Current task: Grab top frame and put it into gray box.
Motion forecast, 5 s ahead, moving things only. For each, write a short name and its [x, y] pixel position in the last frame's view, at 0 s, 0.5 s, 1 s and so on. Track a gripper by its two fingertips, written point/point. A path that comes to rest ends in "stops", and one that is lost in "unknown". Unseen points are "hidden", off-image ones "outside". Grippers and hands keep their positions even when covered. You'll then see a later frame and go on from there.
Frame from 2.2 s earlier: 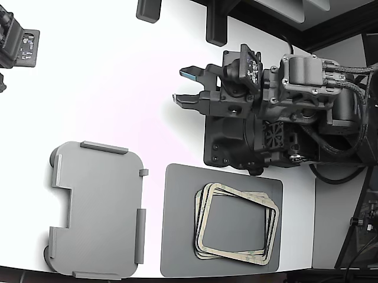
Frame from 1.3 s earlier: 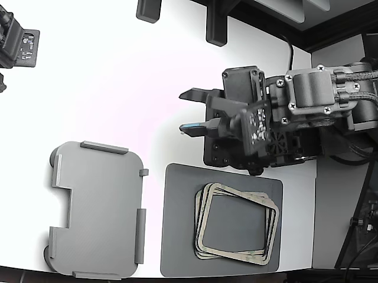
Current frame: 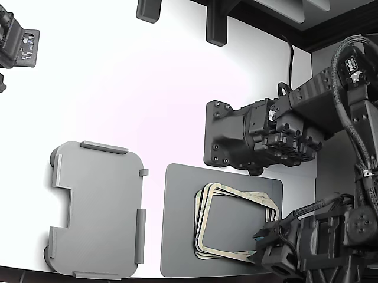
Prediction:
beige rectangular frame: [238, 225] [238, 225] [238, 225] [238, 225] [238, 225] [238, 225] [238, 224] [239, 224] [240, 223] [240, 242] [240, 265]
black robot gripper: [253, 238]/[247, 258] [254, 242]/[249, 261] [255, 245]/[250, 265] [256, 249]/[252, 268] [254, 252]/[250, 268] [251, 254]/[248, 269] [249, 255]/[246, 268] [247, 255]/[244, 265] [245, 255]/[242, 263] [254, 268]/[252, 272] [265, 282]/[263, 282]

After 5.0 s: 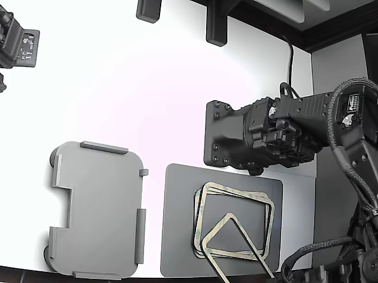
beige rectangular frame: [240, 265] [222, 258] [173, 222] [127, 204] [107, 206] [104, 211] [103, 213] [102, 214] [101, 213] stops
black robot gripper: [265, 282]/[263, 282] [211, 265]/[211, 261] [175, 185]/[173, 187] [149, 166]/[147, 168] [141, 183]/[140, 182] [140, 190]/[138, 190] [138, 193]/[137, 193] [137, 195]/[135, 195] [136, 194]/[134, 194] stops

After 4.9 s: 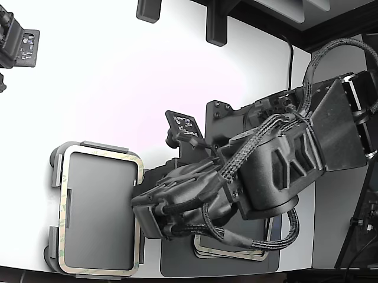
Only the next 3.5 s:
black robot gripper: [135, 192]/[133, 192] [134, 192]/[132, 192] [133, 192]/[131, 191] [127, 181]/[120, 182] [125, 155]/[112, 161] [149, 86]/[138, 105] [177, 70]/[172, 98] [180, 74]/[174, 101]

